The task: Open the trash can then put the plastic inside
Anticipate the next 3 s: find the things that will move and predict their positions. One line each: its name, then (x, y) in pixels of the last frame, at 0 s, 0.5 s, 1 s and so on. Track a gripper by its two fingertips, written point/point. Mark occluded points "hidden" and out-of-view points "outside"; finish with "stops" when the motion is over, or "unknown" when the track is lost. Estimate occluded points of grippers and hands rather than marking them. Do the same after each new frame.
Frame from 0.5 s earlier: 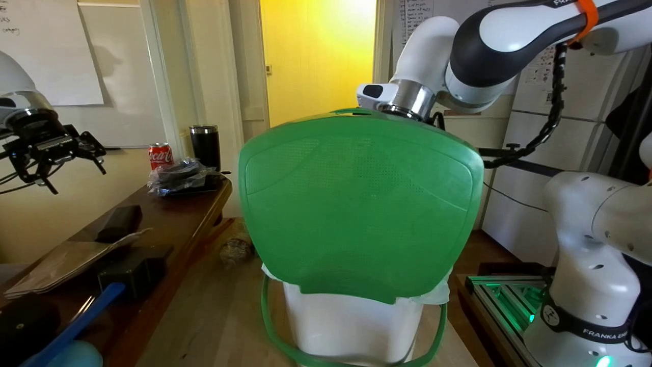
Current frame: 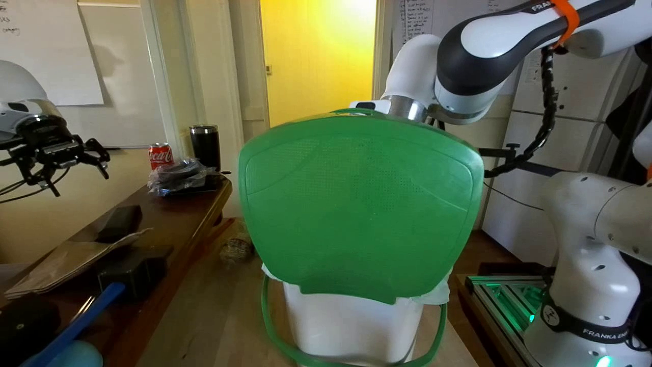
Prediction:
gripper: (358, 233)/(362, 234) (347, 230)/(371, 238) (343, 220)/(377, 230) (344, 197)/(373, 205) (349, 178)/(363, 184) (357, 175)/(360, 180) (361, 179)/(360, 186)

